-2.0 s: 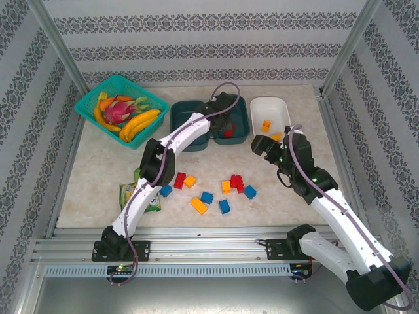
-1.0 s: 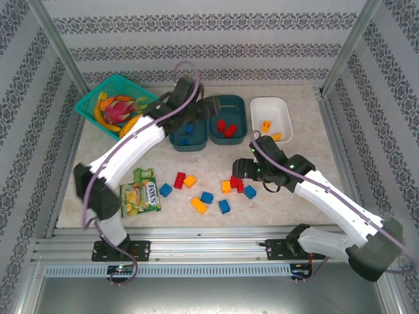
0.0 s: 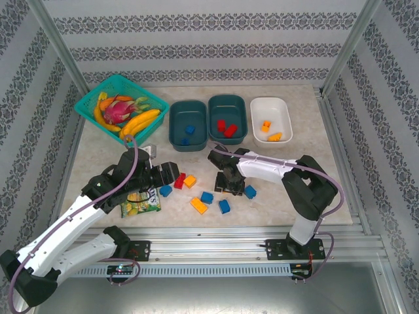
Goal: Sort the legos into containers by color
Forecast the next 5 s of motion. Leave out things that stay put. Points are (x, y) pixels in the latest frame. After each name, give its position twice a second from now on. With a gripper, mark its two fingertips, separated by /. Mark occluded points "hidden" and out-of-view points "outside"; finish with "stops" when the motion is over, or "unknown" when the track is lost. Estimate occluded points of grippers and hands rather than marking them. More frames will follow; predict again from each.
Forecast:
small orange lego brick: (226, 186) (226, 181) (238, 153) (269, 124) (272, 120) stops
robot's left gripper: (162, 175)/(178, 171) (162, 175)/(177, 171) (180, 161)/(195, 157) (208, 136)/(223, 131) (212, 133)/(227, 129) (185, 151)/(201, 145) (157, 191)/(173, 179) (161, 195)/(172, 181) (163, 194)/(170, 185) (162, 184)/(169, 177) (185, 132)/(194, 127)
robot's right gripper: (221, 191)/(233, 193) (221, 186)/(228, 187) (236, 148)/(243, 151) (273, 118)/(278, 122) (272, 117)/(278, 121) (263, 108)/(276, 115) (215, 166)/(229, 165) (202, 187)/(216, 176) (201, 185)/(215, 174) (201, 181)/(216, 170) (215, 138)/(233, 136)

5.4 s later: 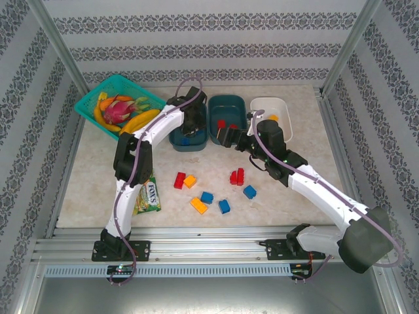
square orange lego brick: (190, 181) (190, 181) (190, 181) (190, 181) hidden hidden hidden hidden hidden hidden (261, 118)
robot's left gripper: (192, 133)/(200, 129) (191, 138)/(205, 131) (171, 139)/(187, 131) (156, 186)/(172, 179) (151, 192)/(166, 185) (143, 195)/(157, 187) (142, 195)/(157, 187) (169, 169)/(183, 162) (193, 152)/(207, 146) (201, 145)/(215, 140) (205, 158)/(220, 157)
robot's right gripper: (221, 131)/(239, 133) (225, 135)/(245, 137) (210, 163)/(229, 156) (217, 183)/(235, 175) (192, 188)/(209, 177) (186, 188)/(198, 179) (187, 185)/(194, 179) (240, 126)/(249, 125) (261, 115)/(269, 117) (258, 114)/(267, 118) (255, 105)/(269, 109)

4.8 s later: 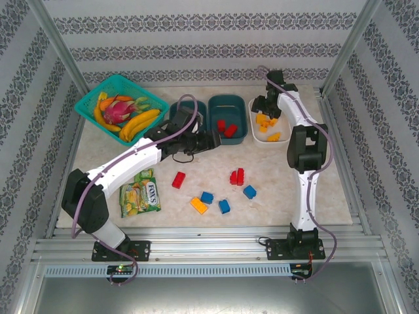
blue lego brick: (207, 198) (207, 198) (206, 198) (207, 190) hidden (182, 133) stops
robot's left gripper: (204, 147)/(218, 143) (203, 182)/(219, 185) (200, 194)/(214, 199) (202, 196)/(211, 199) (196, 153)/(206, 154) (178, 135)/(187, 135) (178, 134)/(188, 134) (175, 126)/(189, 124) (145, 165)/(161, 159) (137, 178)/(152, 172) (140, 178)/(154, 173)
robot's right gripper: (257, 111)/(269, 114) (233, 139)/(250, 140) (246, 178)/(260, 178) (245, 180)/(260, 181) (242, 172)/(257, 174) (223, 153)/(241, 154) (224, 151)/(242, 152) (222, 155)/(242, 152) (200, 204)/(215, 189) (192, 213)/(204, 201) (199, 209)/(204, 203)

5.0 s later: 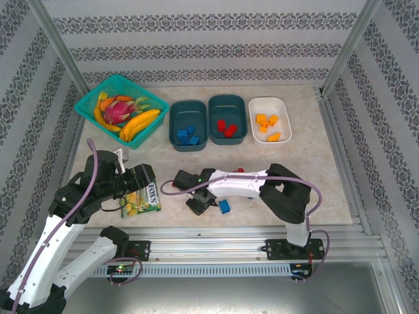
blue lego brick: (224, 206) (224, 206) (224, 206) (224, 206) (224, 206) (224, 206) (222, 198) (219, 184) (216, 170) (206, 138) (200, 124)
robot's left gripper: (140, 178)/(154, 173) (165, 164)/(179, 159) (201, 143)/(215, 139) (214, 141)/(228, 139) (214, 144)/(229, 142) (213, 166)/(228, 167) (213, 201)/(230, 200) (217, 208)/(230, 206) (222, 197)/(229, 196) (195, 123)/(201, 120) (195, 131)/(204, 127)
robot's right gripper: (198, 209)/(204, 203) (234, 135)/(241, 135) (262, 107)/(267, 111) (261, 104)/(263, 110) (264, 100)/(267, 111) (259, 98)/(269, 109) (253, 178)/(269, 183) (254, 193)/(271, 197) (246, 184)/(261, 186) (221, 147)/(236, 149) (217, 136)/(232, 139)

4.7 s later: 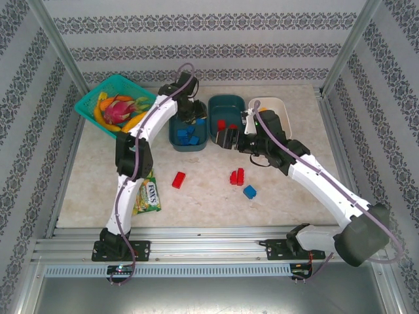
blue lego brick: (200, 120) (201, 127) (201, 130) (201, 130) (201, 130) (201, 130) (201, 130) hidden hidden (201, 130) (201, 130)
red lego brick: (240, 177) (240, 177) (240, 177) (240, 177) (239, 166) (238, 148) (236, 129) (232, 111) (232, 117) stops
robot's left gripper: (197, 121)/(203, 118) (194, 131)/(205, 126) (187, 117)/(200, 111) (191, 165)/(205, 162) (190, 162)/(204, 160) (191, 162)/(205, 159) (200, 141)/(213, 136) (202, 130)/(215, 125) (202, 131)/(215, 126) (222, 158)/(236, 160) (234, 190)/(250, 189)
robot's right gripper: (218, 138)/(233, 141) (219, 139)/(234, 142) (235, 155)/(251, 160) (237, 163)/(250, 169) (238, 171)/(247, 175) (243, 171)/(248, 173) (236, 119)/(241, 121) (232, 105)/(236, 106) (229, 110)/(237, 113) (250, 122)/(260, 125) (272, 184)/(285, 190)

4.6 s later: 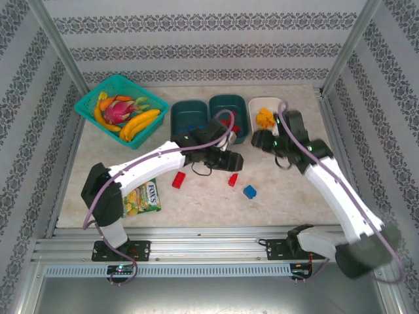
blue lego brick: (249, 192) (249, 192) (249, 193) (240, 178) (215, 141) (199, 120) stops
sloped red lego brick: (232, 180) (232, 180) (232, 180) (232, 180) (232, 180) (232, 180) (232, 180) (232, 180) (231, 179) (230, 161) (227, 116)
robot's left gripper: (226, 165)/(240, 167) (237, 191)/(254, 188) (241, 197)/(257, 190) (246, 195)/(252, 192) (229, 153)/(236, 150) (188, 112)/(194, 109) (192, 121)/(202, 116) (188, 106)/(203, 98) (186, 143)/(203, 139) (179, 152)/(196, 148) (180, 143)/(196, 136)
robot's right gripper: (255, 138)/(266, 142) (272, 188)/(285, 194) (273, 196)/(287, 201) (272, 196)/(286, 202) (252, 166)/(263, 171) (229, 146)/(240, 151) (229, 153)/(242, 159) (229, 170)/(241, 177) (226, 177)/(235, 182) (231, 174)/(235, 176) (227, 109)/(231, 111)

